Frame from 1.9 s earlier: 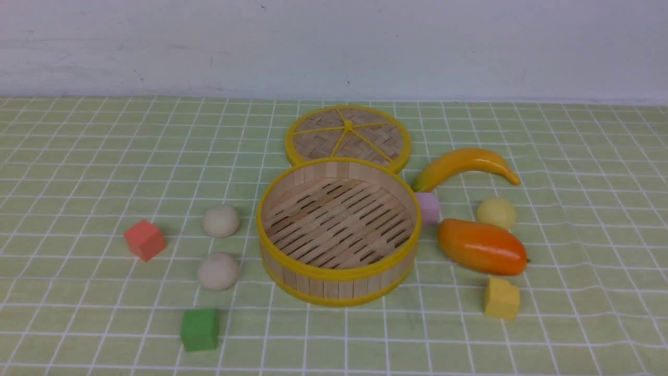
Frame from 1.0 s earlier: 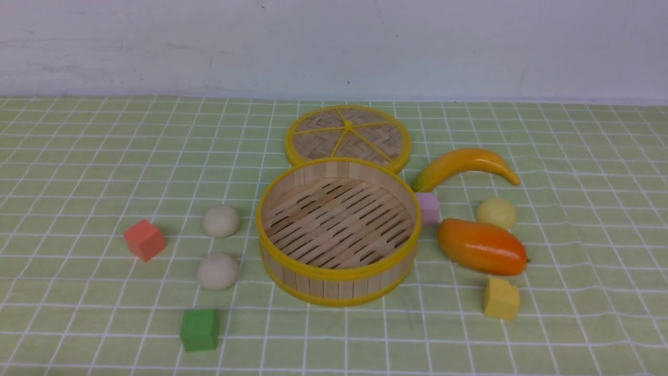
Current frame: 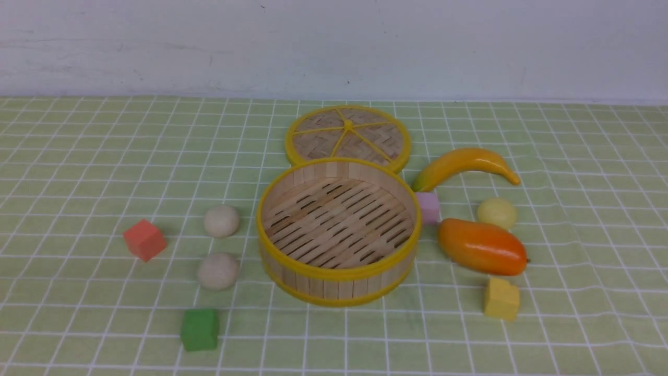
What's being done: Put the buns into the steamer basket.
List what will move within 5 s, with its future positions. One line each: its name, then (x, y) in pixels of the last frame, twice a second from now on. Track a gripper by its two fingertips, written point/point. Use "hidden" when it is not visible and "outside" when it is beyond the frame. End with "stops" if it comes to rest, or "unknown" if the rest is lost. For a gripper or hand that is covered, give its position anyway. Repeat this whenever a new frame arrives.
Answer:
white bun: (221, 220) (221, 220) (221, 220) (221, 220) (219, 220) (217, 220) (246, 220) (288, 221) (289, 226) stops
robot's left gripper: outside outside (98, 207)/(119, 196) (199, 192)/(219, 189) (215, 209)/(233, 205) (224, 217)/(225, 217) (214, 165)/(214, 165) (288, 214)/(290, 214) (232, 196)/(272, 201) (178, 233)/(212, 232) (201, 269)/(227, 268)

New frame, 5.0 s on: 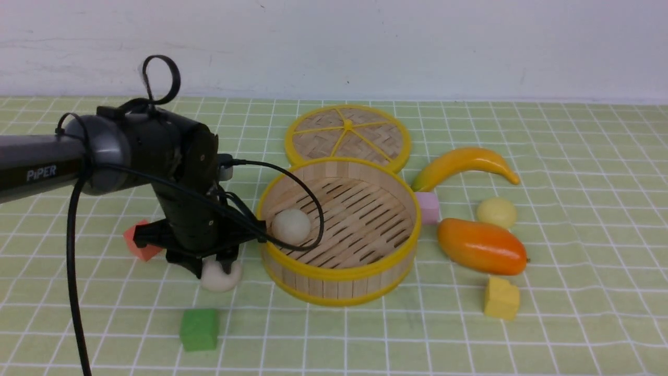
white bun: (221, 273) (280, 248) (338, 224) (363, 225) (359, 229) stops
robot's left gripper: (201, 269)/(227, 268) (198, 255)/(199, 255) (325, 170)/(326, 170) (353, 222)/(372, 219) (276, 143)/(318, 144) outside outside outside outside outside outside

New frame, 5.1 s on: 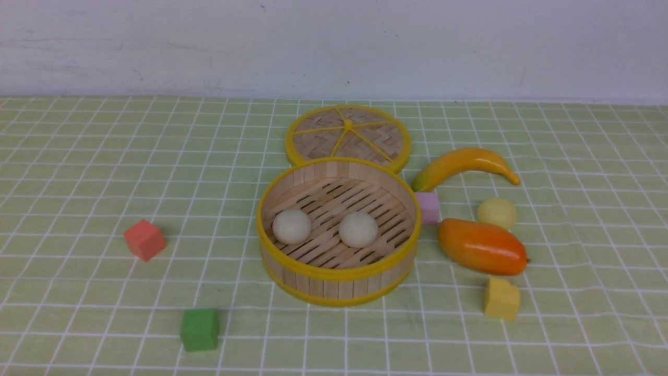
robot's right gripper: outside outside outside outside outside outside outside (628, 276)/(655, 278) (577, 241)/(601, 235) (574, 299)/(597, 291) (553, 258)/(578, 251)

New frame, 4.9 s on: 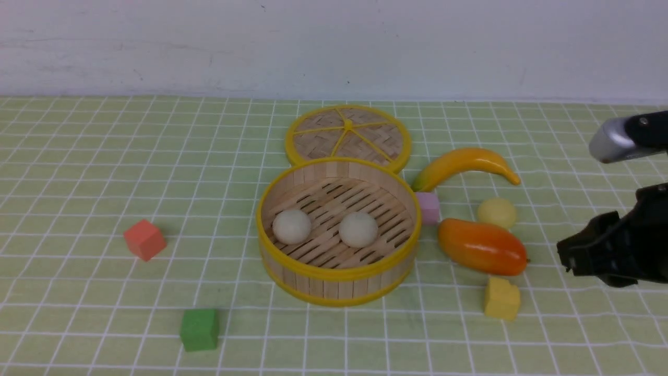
yellow bun: (497, 214) (497, 214) (497, 214) (497, 214) (497, 214) (451, 193) (404, 172) (364, 163) (351, 192) (350, 197) (350, 197)
robot's right gripper: (562, 254)/(586, 246) (523, 266)/(547, 257) (507, 234)/(530, 225) (470, 196)/(492, 191) (500, 184)/(522, 181) (486, 206)/(502, 204) (494, 180)/(496, 180) (358, 155)/(359, 155) (346, 169)/(372, 168) (496, 86)/(534, 84) outside

